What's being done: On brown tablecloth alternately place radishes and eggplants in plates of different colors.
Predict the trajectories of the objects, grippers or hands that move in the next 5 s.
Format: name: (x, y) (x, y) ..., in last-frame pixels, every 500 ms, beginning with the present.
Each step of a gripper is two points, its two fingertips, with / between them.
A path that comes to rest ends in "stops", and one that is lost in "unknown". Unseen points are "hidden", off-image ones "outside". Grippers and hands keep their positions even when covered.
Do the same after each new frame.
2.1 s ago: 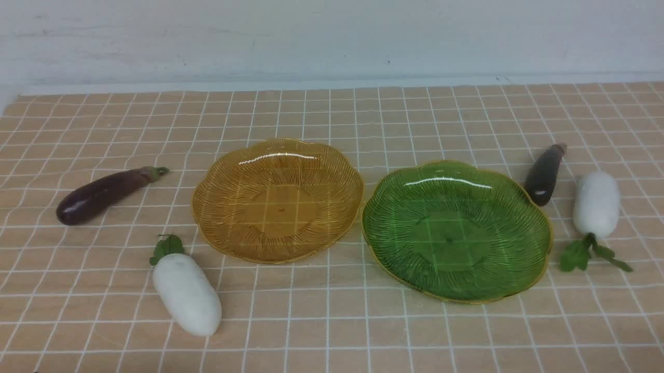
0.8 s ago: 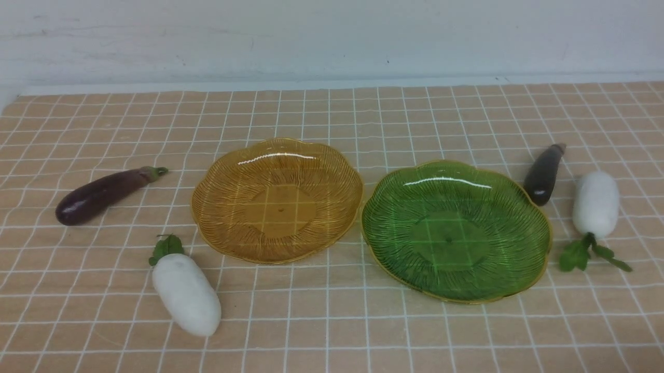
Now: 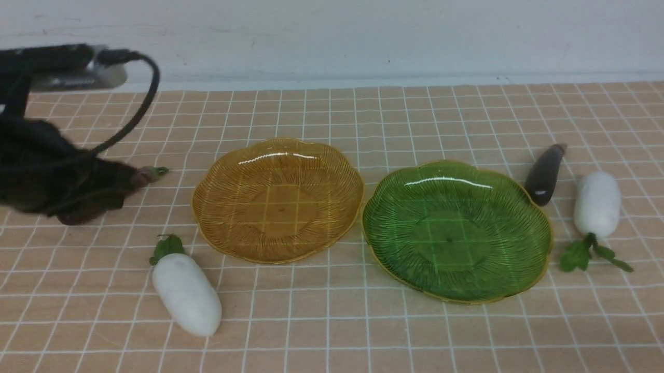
long purple eggplant: (106, 194) (106, 194) (106, 194) (106, 194) (112, 171) (123, 133) (268, 182) (247, 202) stops
dark purple eggplant: (544, 175) (544, 175) (544, 175) (544, 175) (544, 175) (544, 175) (544, 175) (544, 175) (544, 175) (527, 130) (415, 122)
robot's left gripper: (160, 142)/(160, 142) (66, 123)/(66, 123) (77, 152)/(101, 156) (94, 192)/(131, 199) (207, 126)/(224, 128) (240, 186)/(278, 198) (238, 97)/(238, 97) (172, 139)/(172, 139) (143, 123)/(143, 123) (124, 177)/(124, 177) (100, 257)/(101, 257)
robot's right gripper: outside outside outside outside outside outside (591, 127)/(598, 128) (522, 169)/(556, 179) (503, 62)/(525, 69) (285, 174)/(313, 179) (399, 63)/(417, 64)

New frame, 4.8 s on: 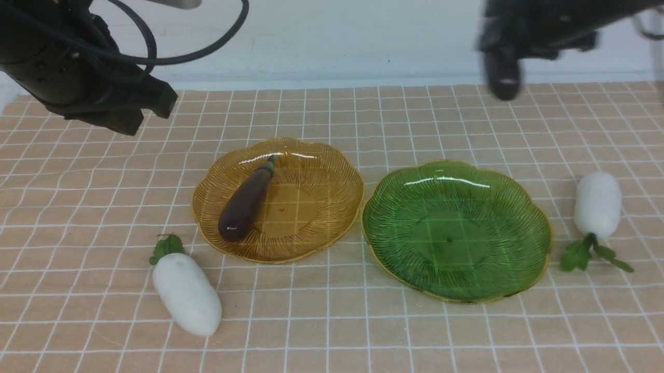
dark purple eggplant: (502, 63) (285, 209) (272, 212) (264, 212) stops
white radish with green leaves: (185, 289) (185, 289) (185, 289) (185, 289) (179, 296) (230, 194) (418, 171) (426, 201) (423, 217) stops
white radish with green leaves: (597, 216) (597, 216) (597, 216) (597, 216) (597, 216) (597, 216) (597, 216) (597, 216) (597, 216) (597, 216) (607, 148)
robot's left gripper: (91, 231)/(91, 231) (159, 260)/(174, 256) (164, 297)/(218, 284) (149, 286)/(185, 282) (345, 161)/(380, 162) (421, 196)/(455, 202) (414, 214)/(455, 223) (408, 161)/(408, 161) (343, 170)/(343, 170) (269, 196)/(269, 196) (210, 238)/(210, 238)
robot's right gripper: (302, 166)/(338, 171) (547, 75)/(547, 75) (619, 159)/(619, 159) outside outside outside (656, 168)/outside (583, 189)/(628, 206) (572, 179)/(606, 190) (498, 148)/(533, 157) (476, 197)/(518, 207)

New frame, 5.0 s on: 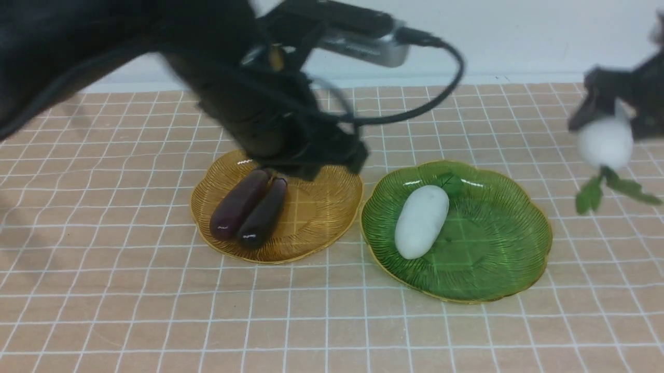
white radish with green leaves: (607, 148) (542, 190) (489, 224) (483, 223) (478, 223) stops
robot's left gripper: (210, 238)/(210, 238) (186, 233)/(186, 233) (174, 226)/(174, 226) (169, 221)/(169, 221) (20, 221)/(20, 221) outside (9, 321)/(9, 321) outside stops
robot's right gripper: (476, 197)/(518, 207) (520, 114)/(564, 120) outside outside outside outside outside outside outside outside outside

